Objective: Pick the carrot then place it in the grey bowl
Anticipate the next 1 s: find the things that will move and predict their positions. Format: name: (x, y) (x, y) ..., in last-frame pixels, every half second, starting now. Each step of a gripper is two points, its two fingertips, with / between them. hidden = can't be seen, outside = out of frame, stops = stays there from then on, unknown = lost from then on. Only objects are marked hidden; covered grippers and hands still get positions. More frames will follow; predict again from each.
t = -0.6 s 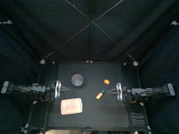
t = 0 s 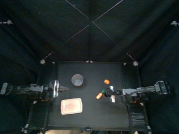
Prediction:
right gripper: (104, 94)/(105, 95) (102, 92)/(103, 100) (99, 93)/(100, 101)

